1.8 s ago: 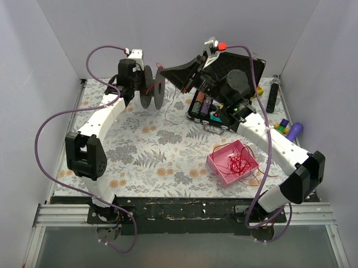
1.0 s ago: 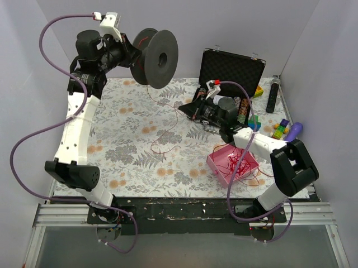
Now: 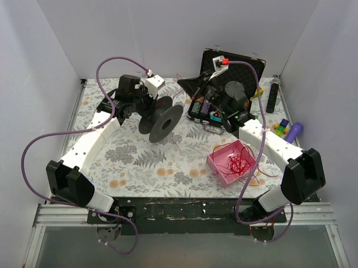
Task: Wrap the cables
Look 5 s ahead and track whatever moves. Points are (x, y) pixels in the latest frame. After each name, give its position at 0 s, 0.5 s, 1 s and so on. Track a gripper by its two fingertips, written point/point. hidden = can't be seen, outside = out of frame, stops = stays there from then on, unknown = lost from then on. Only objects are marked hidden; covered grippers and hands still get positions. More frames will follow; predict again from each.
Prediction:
dark gray spool: (161, 119) (157, 97) (154, 76) (159, 55) (160, 44) (162, 44) (163, 46) (164, 45) (162, 66) (158, 102) (160, 122)
thin red cable: (175, 100) (168, 105) (160, 107) (151, 90) (150, 79) (149, 82) (150, 82) (152, 80) (167, 82) (192, 89) (202, 91)
robot's left gripper: (154, 109)/(155, 110) (143, 82)/(144, 83) (144, 68)/(145, 69) (146, 49)/(148, 49) (144, 37)/(146, 38) (145, 36)/(146, 37) (146, 38)/(148, 39) (147, 37)/(148, 38) (150, 50)/(151, 50) (135, 91)/(136, 92) (145, 128)/(146, 129)
robot's right gripper: (179, 80)/(179, 80) (167, 87)/(167, 87) (151, 110)/(159, 106) (170, 135)/(179, 119) (172, 136)/(180, 120) (162, 131)/(167, 116) (163, 131)/(167, 116) (158, 129)/(163, 114) (181, 112)/(181, 112) (235, 73)/(235, 73) (229, 54)/(229, 54)

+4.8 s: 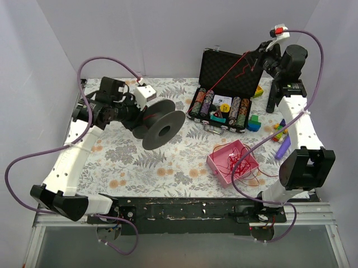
dark gray spool: (159, 125) (163, 118) (168, 111) (166, 96) (151, 67) (156, 71) (160, 74) (163, 77) (164, 81) stops
thin red cable: (207, 91) (194, 90) (180, 90) (167, 94) (153, 109) (148, 98) (143, 88) (142, 86) (148, 90) (153, 92) (154, 92)
robot's left gripper: (142, 123)/(143, 124) (153, 129)/(154, 130) (160, 124)/(161, 125) (154, 99)/(155, 99) (139, 67)/(141, 66) (140, 66)/(141, 66) (145, 67)/(146, 67) (144, 62)/(145, 63) (147, 66)/(147, 66) stops
robot's right gripper: (244, 53)/(244, 53) (184, 60)/(184, 60) (178, 59)/(178, 59) (159, 94)/(159, 94) (157, 135)/(157, 135) (180, 125)/(180, 125) (177, 125)/(178, 123) (179, 136)/(184, 127) (179, 142)/(181, 124) (163, 144)/(161, 127) (160, 141)/(160, 139)

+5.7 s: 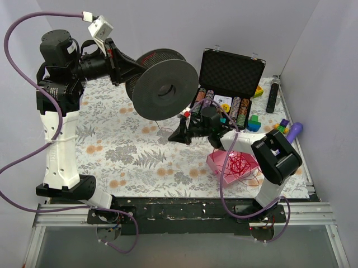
dark gray spool: (162, 84) (153, 119) (160, 132) (163, 113) (165, 105) (166, 100) (168, 109) (171, 130) (173, 140) (178, 147) (178, 147)
thin red cable: (154, 91) (173, 105) (169, 114) (163, 111) (163, 104) (163, 100) (166, 109) (170, 130) (173, 140) (178, 147) (178, 147)
robot's left gripper: (145, 67)/(146, 68) (150, 115)/(151, 116) (155, 122)/(155, 123) (152, 104)/(153, 104) (151, 91)/(152, 91) (153, 90)/(154, 90) (155, 98)/(156, 98) (161, 119)/(162, 119) (165, 130)/(167, 129) (163, 128)/(167, 128) (155, 113)/(163, 114)
robot's right gripper: (169, 138)/(169, 138) (193, 106)/(193, 106) (171, 106)/(171, 106) (154, 132)/(154, 132) (159, 135)/(160, 134) (176, 134)/(181, 131) (191, 138)/(197, 131) (199, 129)/(207, 120) (199, 134)/(206, 128) (192, 145)/(199, 140) (192, 142)/(199, 138)

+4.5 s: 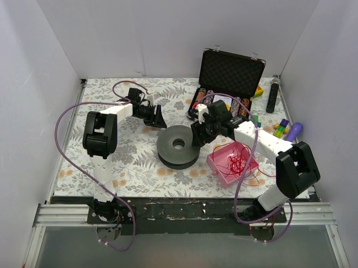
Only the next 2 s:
robot's left gripper: (162, 127)/(167, 127) (154, 112)/(163, 113) (124, 96)/(143, 97) (104, 131)/(123, 127) (108, 137)/(126, 133)
robot's right gripper: (192, 145)/(199, 140) (192, 142)/(199, 137) (226, 122)/(240, 118) (246, 133)/(262, 133) (247, 139)/(262, 139)

